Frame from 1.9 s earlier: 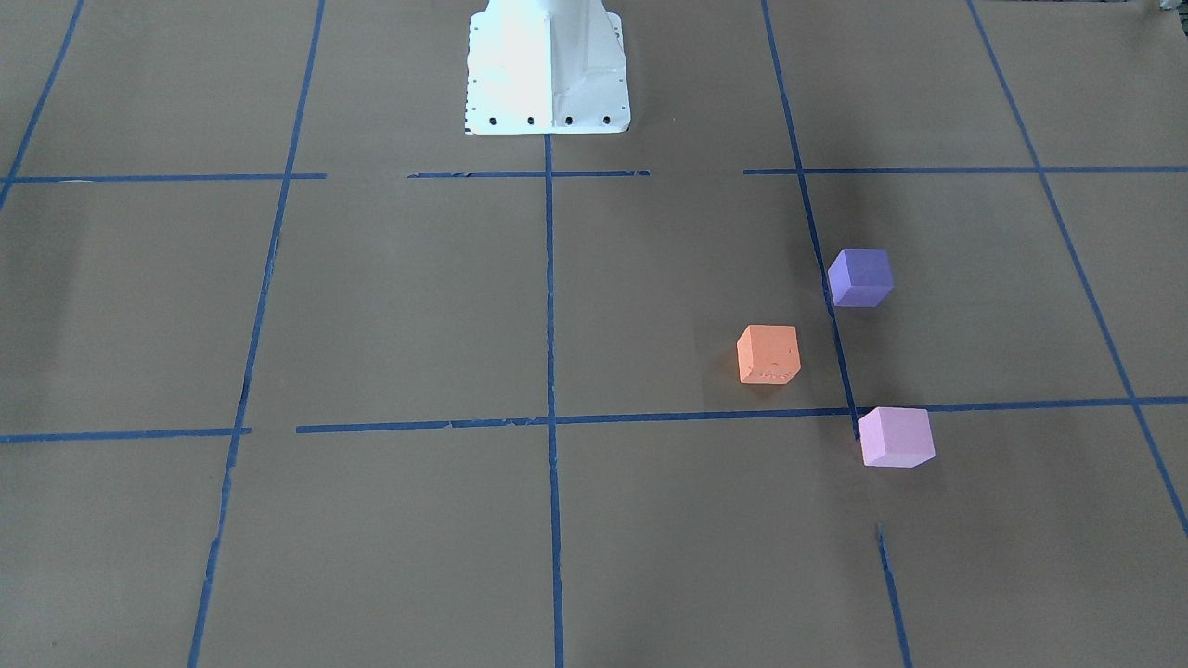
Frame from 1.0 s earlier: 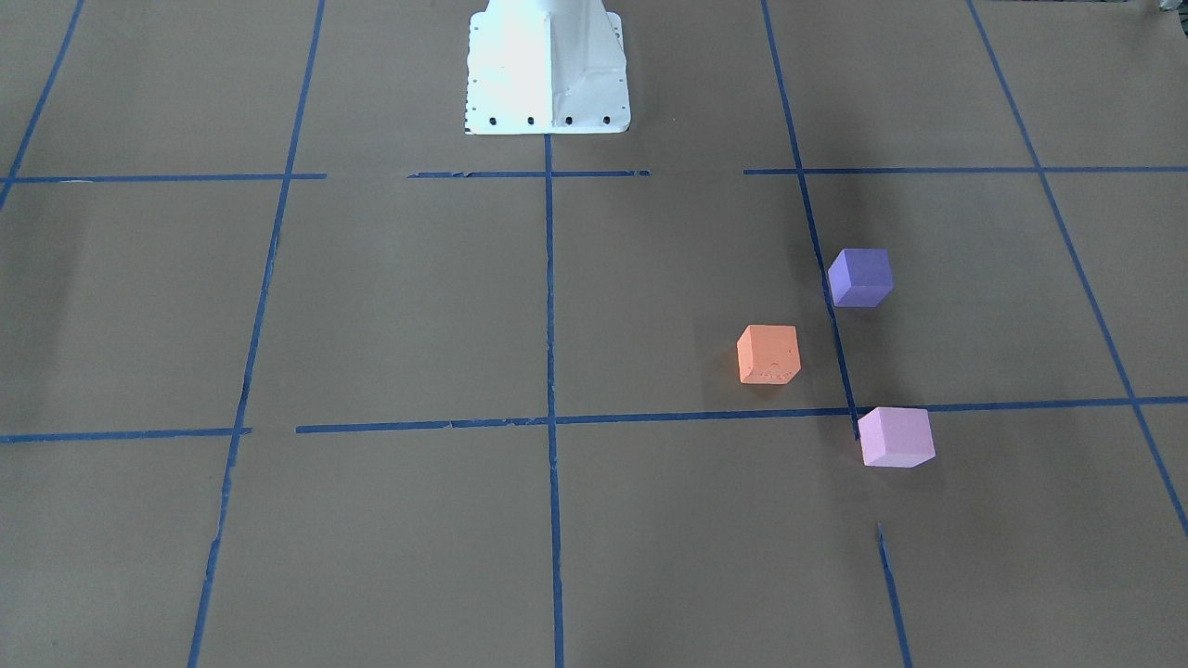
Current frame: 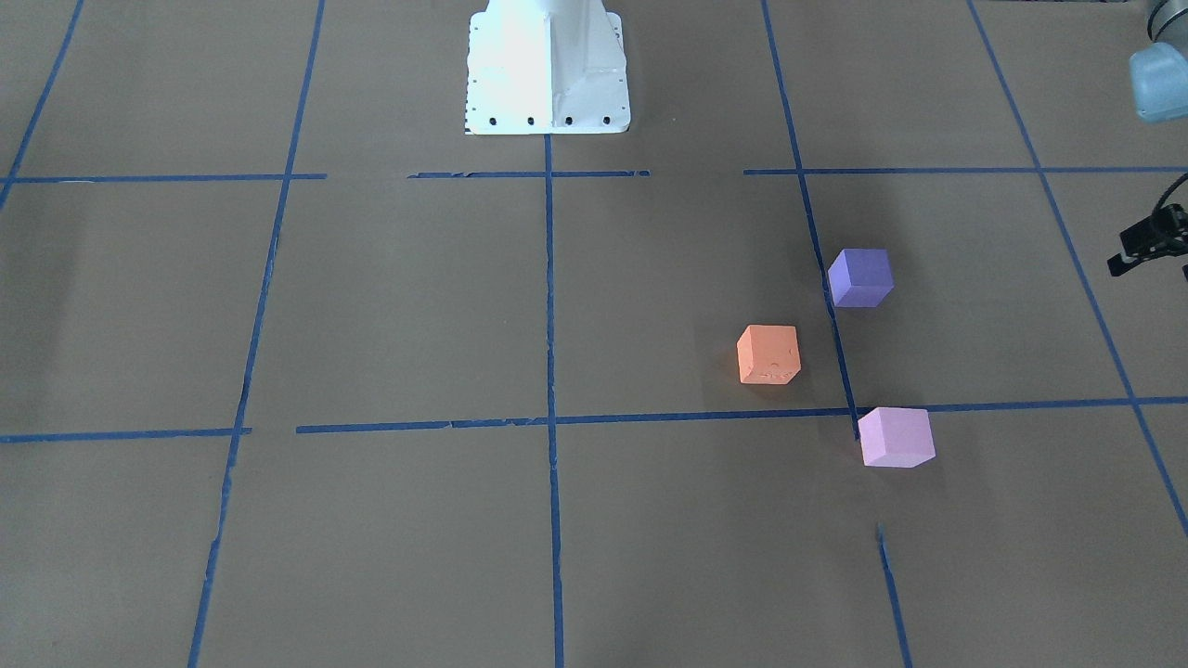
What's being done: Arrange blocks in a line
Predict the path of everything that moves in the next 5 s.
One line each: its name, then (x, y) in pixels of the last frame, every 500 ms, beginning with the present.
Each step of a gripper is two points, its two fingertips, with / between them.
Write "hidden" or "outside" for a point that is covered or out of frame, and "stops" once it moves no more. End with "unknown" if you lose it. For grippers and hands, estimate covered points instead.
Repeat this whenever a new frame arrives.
orange cube: (769, 354) (769, 354) (769, 354) (769, 354) (769, 354) (769, 354) (769, 354) (769, 354) (769, 354) (769, 355) (800, 363)
robot's left gripper: (1186, 273)/(1118, 267) (1033, 311)/(966, 304) (886, 325)/(823, 316) (828, 340)/(765, 338) (810, 341)/(748, 341) (796, 337)/(736, 336) (798, 343)/(738, 342) (796, 347)/(739, 346) (794, 349)/(741, 348) (793, 352)/(741, 351) (784, 355)/(743, 355)

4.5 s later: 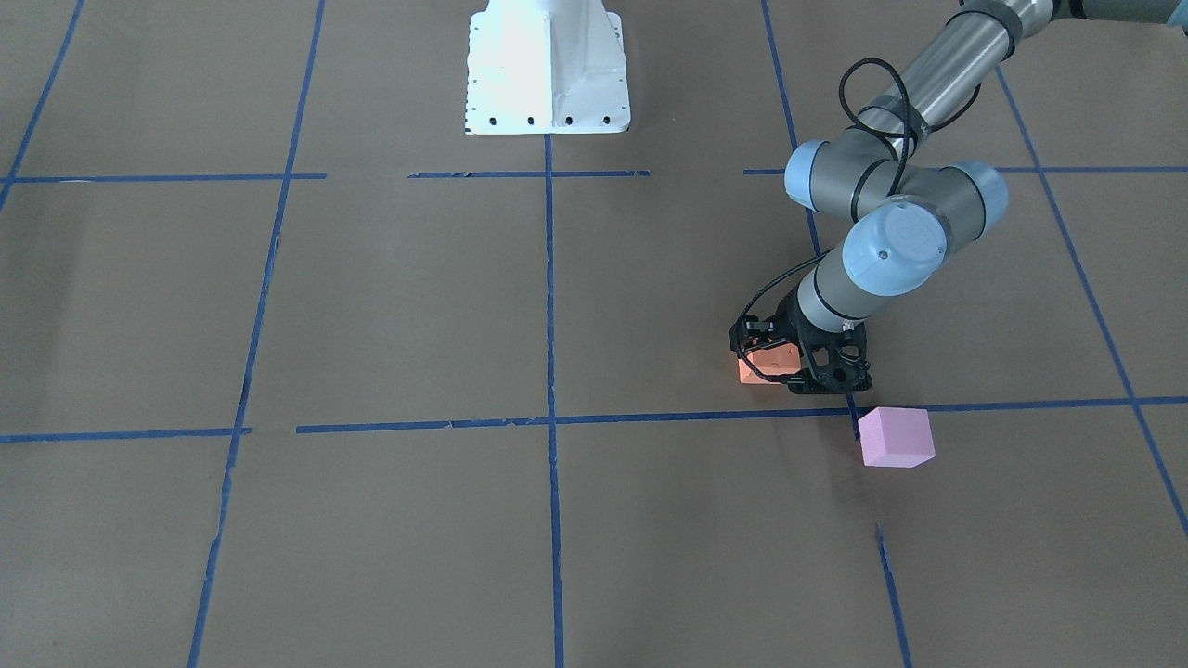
orange cube: (769, 354) (799, 363) (829, 371) (897, 367) (924, 359) (917, 355) (906, 354) (897, 354) (888, 354) (883, 353) (878, 353)
robot's left gripper: (793, 351)/(741, 351) (784, 355)/(743, 355) (822, 370)/(782, 370) (913, 361)/(871, 358) (945, 352)/(904, 348) (921, 351)/(882, 347) (910, 352)/(871, 349) (907, 352)/(869, 349) (905, 352)/(865, 348) (899, 352)/(858, 348) (900, 351)/(852, 347)

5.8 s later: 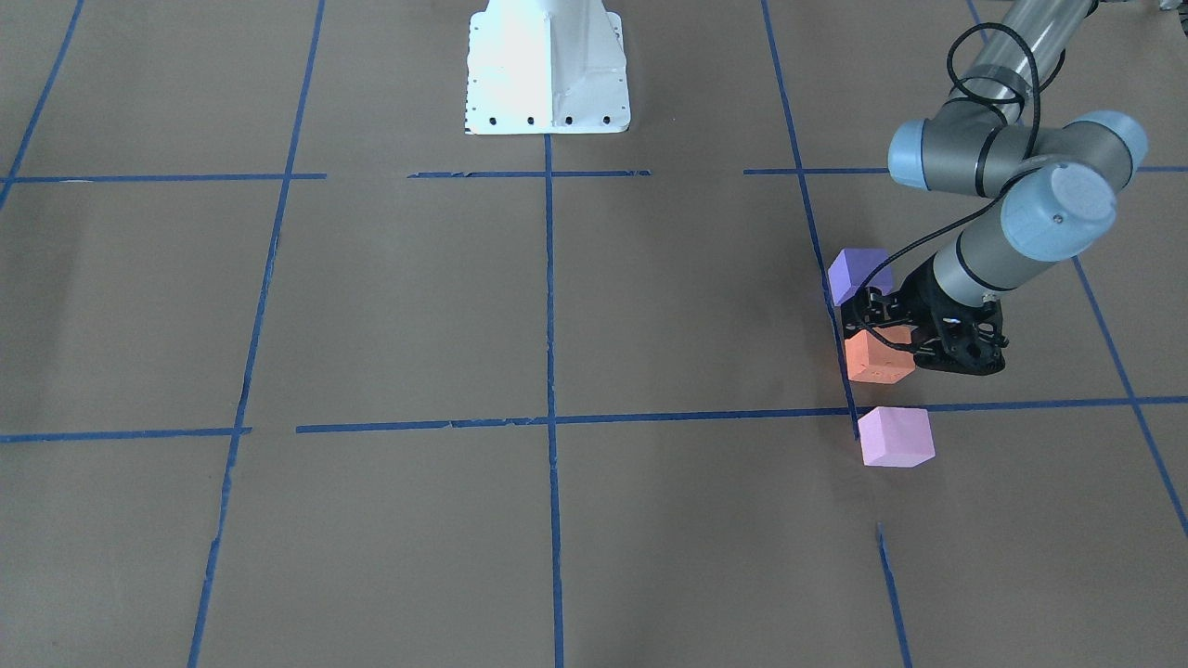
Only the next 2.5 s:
robot's left gripper: (909, 340)/(848, 332) (990, 322)/(921, 319) (1174, 293)/(1095, 288) outside outside outside

